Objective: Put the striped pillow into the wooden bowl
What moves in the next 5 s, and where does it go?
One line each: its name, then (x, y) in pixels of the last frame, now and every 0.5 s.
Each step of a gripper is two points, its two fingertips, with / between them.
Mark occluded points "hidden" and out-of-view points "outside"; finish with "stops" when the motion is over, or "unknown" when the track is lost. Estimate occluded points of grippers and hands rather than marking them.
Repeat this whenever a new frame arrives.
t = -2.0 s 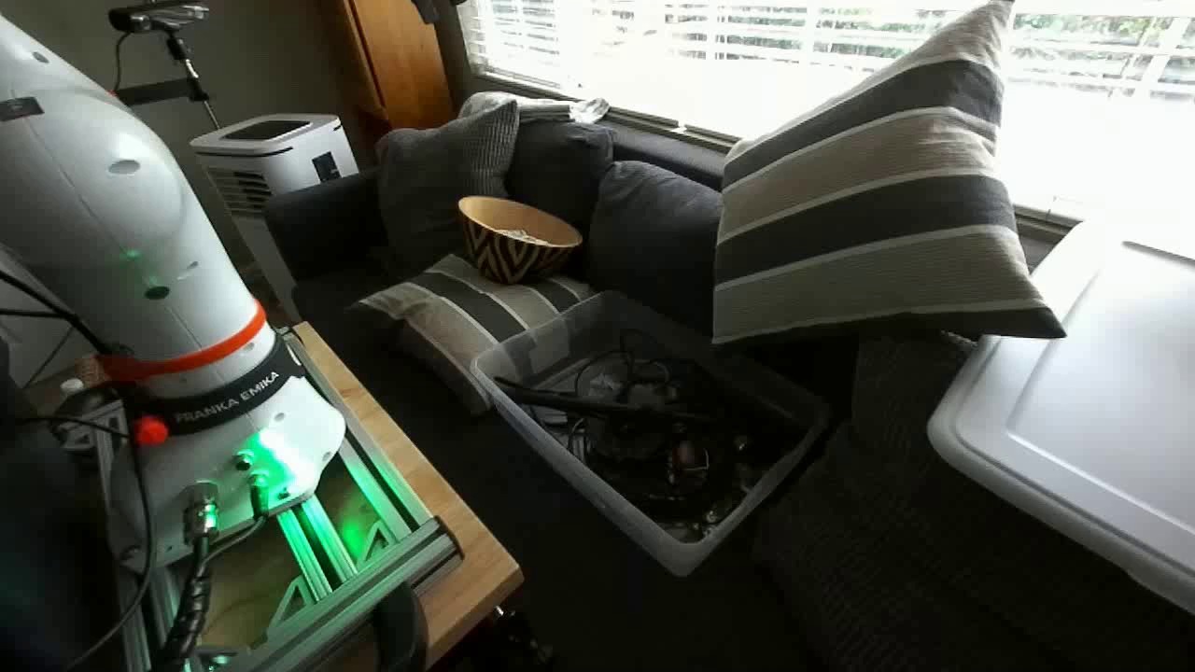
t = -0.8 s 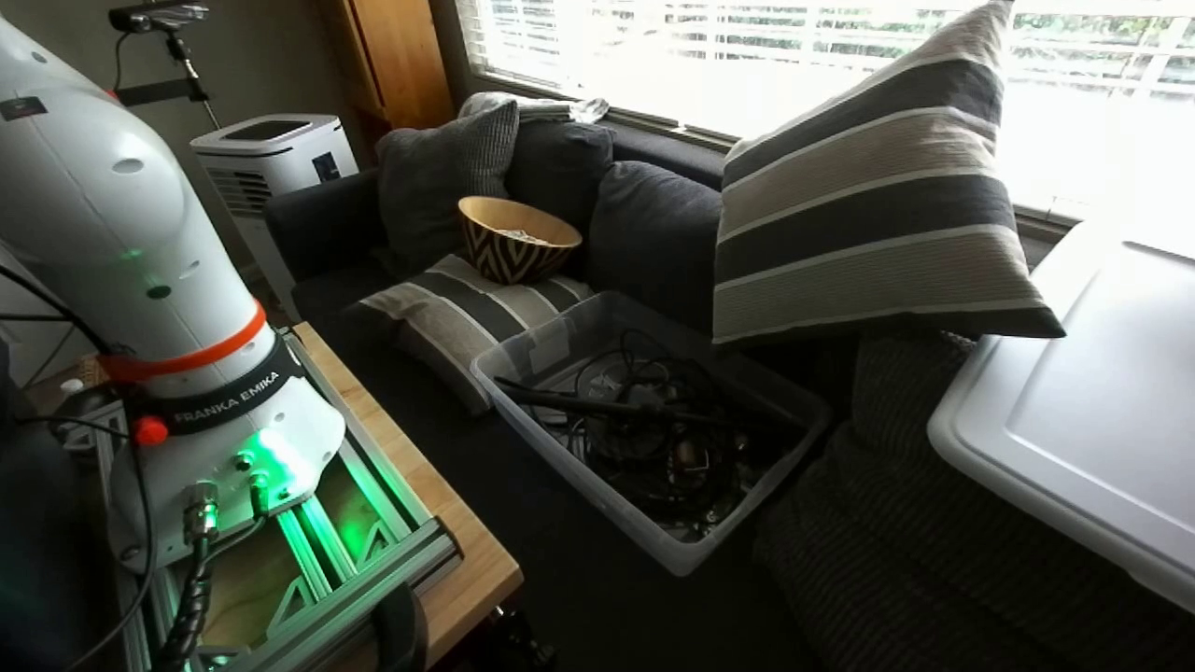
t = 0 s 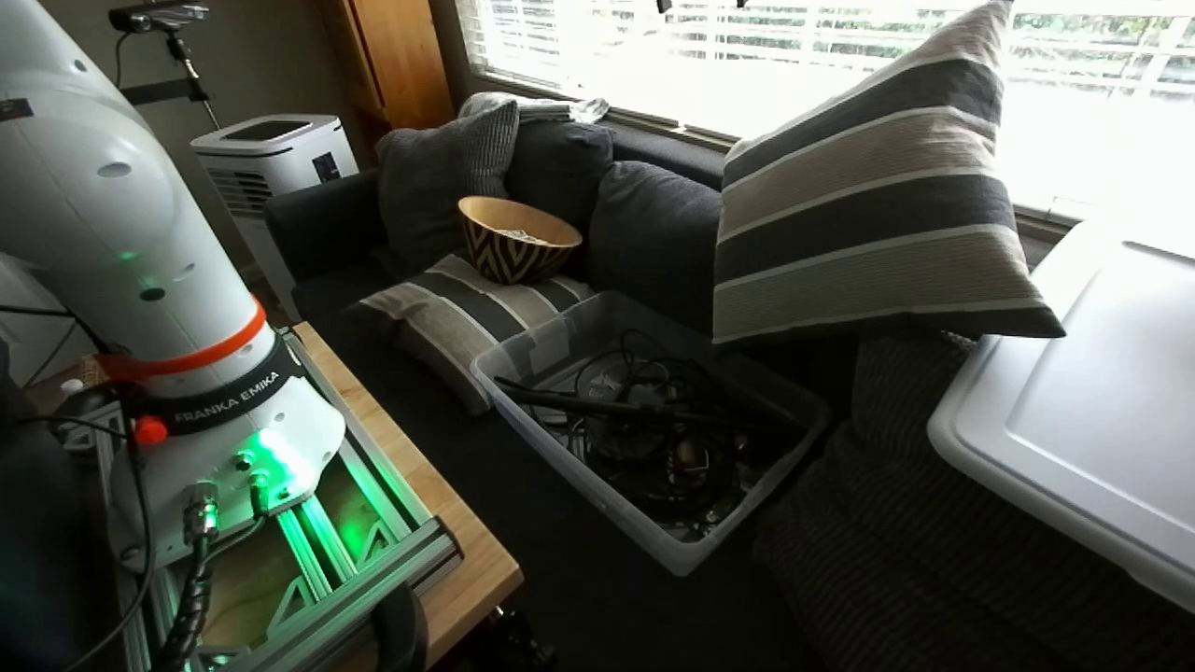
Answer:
striped pillow: (874, 205) (874, 205) (874, 205) (874, 205) (874, 205) (874, 205) (874, 203) (874, 202) (875, 201) (875, 200) (826, 182)
gripper: (744, 4)/(670, 12) (805, 86)/(731, 87) (821, 117)/(747, 114) (821, 117)/(747, 114) (821, 106)/(754, 101) (857, 108)/(803, 97) (891, 125)/(838, 114) (890, 142)/(840, 130) (883, 146)/(857, 139) (869, 145)/(867, 144) (864, 115)/(863, 114)

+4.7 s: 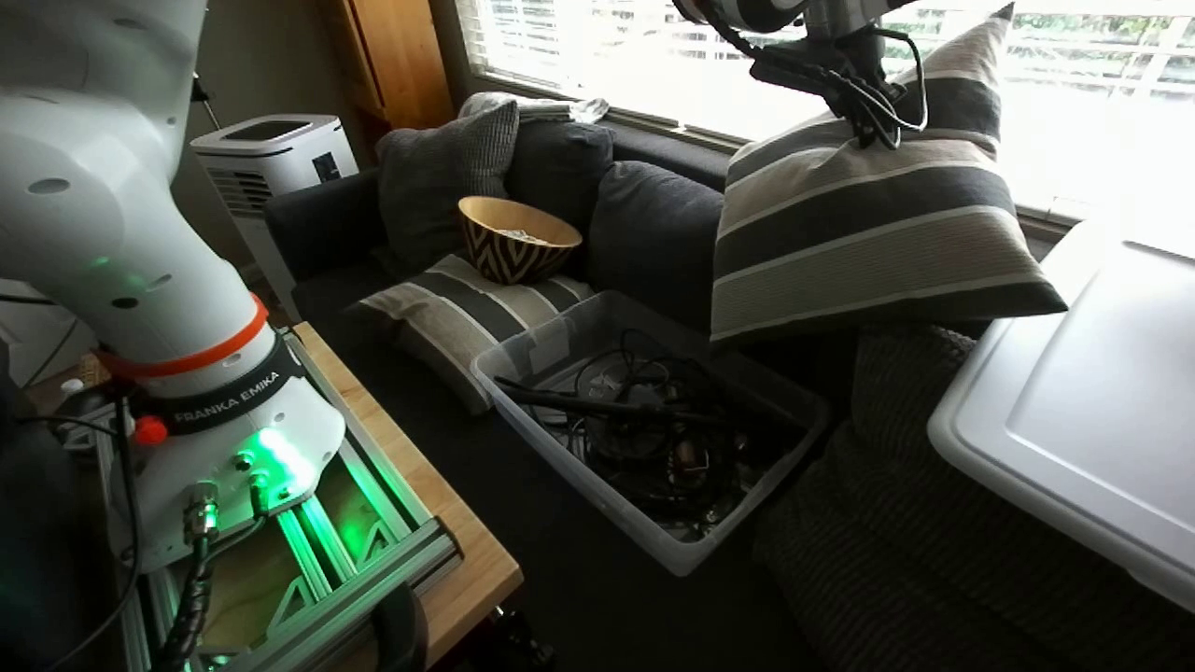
striped pillow: (876, 200) (800, 172) (725, 145) (659, 122) (628, 114) (605, 110) (608, 117) (597, 120) (600, 129) (575, 111) (582, 107)
gripper: (867, 144)/(866, 144) (848, 90)/(846, 89) (748, 48)/(746, 47) (667, 13)/(665, 12) outside outside (592, 6)/(591, 6) (589, 9)/(588, 9) (579, 26)/(577, 26) (567, 2)/(566, 2) (577, 1)/(575, 1)

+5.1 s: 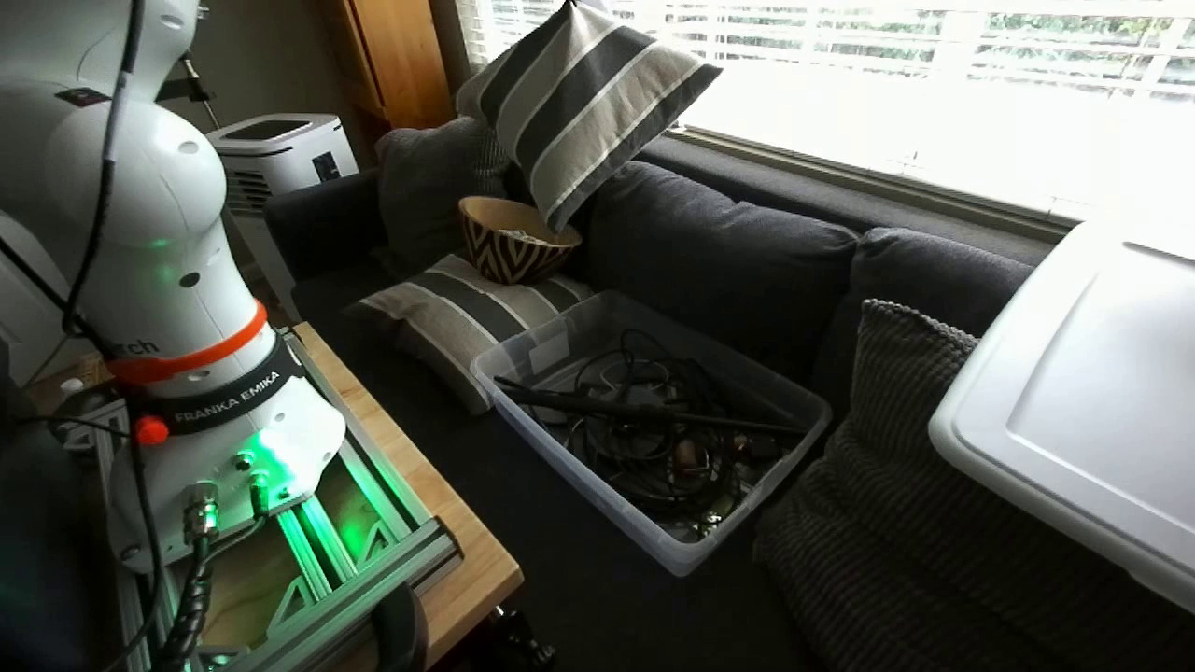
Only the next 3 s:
striped pillow: (583, 106) (574, 124) (565, 140) stops
gripper: (576, 1)/(575, 2) (560, 23)/(558, 23) (563, 8)/(541, 14) (578, 14)/(535, 23) (626, 25)/(581, 36) (675, 35)/(630, 46) (719, 50)/(673, 57)

